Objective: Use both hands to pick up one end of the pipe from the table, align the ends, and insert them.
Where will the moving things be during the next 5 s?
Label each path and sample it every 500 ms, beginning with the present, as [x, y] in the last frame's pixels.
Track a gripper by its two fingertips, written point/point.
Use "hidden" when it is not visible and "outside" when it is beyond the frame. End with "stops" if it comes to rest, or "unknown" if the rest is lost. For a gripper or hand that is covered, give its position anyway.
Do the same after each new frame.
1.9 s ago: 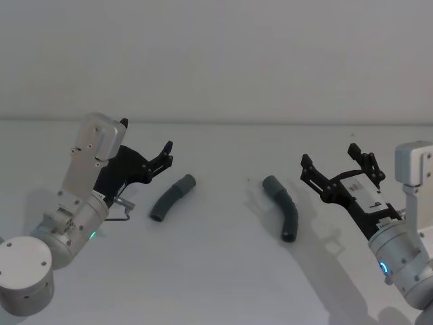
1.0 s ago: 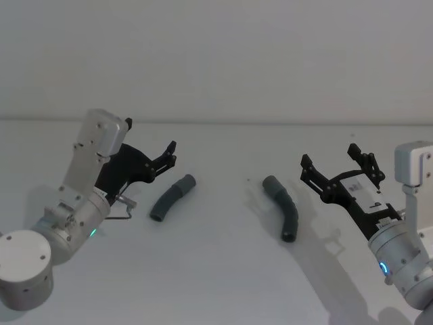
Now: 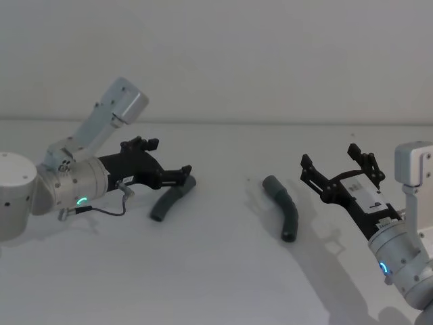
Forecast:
robot's left gripper: [159, 141]/[189, 168] [162, 158]/[191, 184] [162, 163]/[190, 187] [159, 166]/[188, 190] [162, 169]/[191, 192] [161, 171]/[190, 193] [162, 173]/[191, 195] [162, 177]/[191, 198] [167, 181]/[186, 195] [171, 185]/[181, 192] [171, 185]/[181, 192]

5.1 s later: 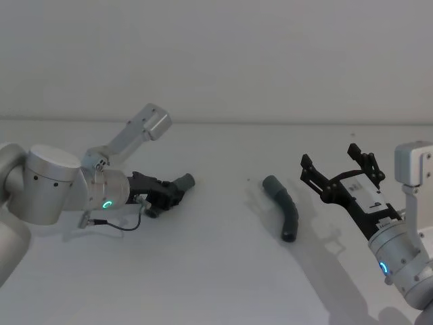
robot's right gripper: [305, 158]/[350, 147] [305, 159]/[350, 147] [296, 177]/[338, 163] [284, 201]/[322, 184] [275, 208]/[311, 190] [268, 201]/[304, 184] [263, 208]/[299, 192] [261, 213]/[297, 198] [263, 213]/[293, 201] [272, 210]/[285, 205] [274, 210]/[284, 206]

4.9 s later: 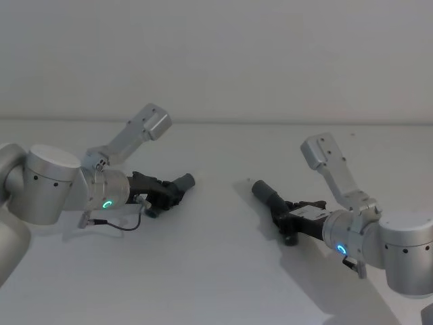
gray corrugated pipe with white connector: [173, 192] [173, 186] [176, 167] [179, 152] [184, 146] [185, 158] [179, 172] [178, 178] [181, 182] [184, 184] [188, 184]
gray corrugated pipe: [279, 210] [280, 204] [283, 188] [283, 184] [281, 191] [282, 206] [285, 208] [287, 206] [288, 204] stops
robot's left gripper: [171, 185]/[181, 192] [171, 183]/[181, 191] [174, 159]/[184, 169] [179, 139]/[188, 151] [186, 137]/[192, 151] [189, 150]/[191, 166] [184, 163]/[183, 180] [184, 169]/[182, 186] [186, 173]/[184, 190] [189, 175]/[187, 192] [193, 176]/[191, 193]
robot's right gripper: [274, 210]/[284, 206] [274, 208]/[284, 203] [278, 188]/[288, 183] [280, 183]/[290, 175] [278, 197]/[286, 186] [280, 213]/[286, 199] [284, 215]/[289, 202] [286, 213]/[291, 200] [287, 212]/[292, 198] stops

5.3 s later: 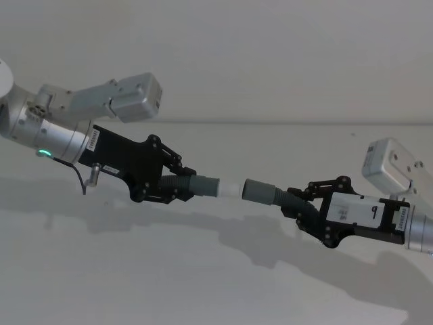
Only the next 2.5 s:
gray corrugated pipe with white connector: [190, 185] [192, 184] [194, 183] [197, 184] stops
robot's left gripper: [195, 176]/[193, 193] [196, 175]/[194, 192] [199, 175]/[196, 192] [203, 177]/[200, 193] stops

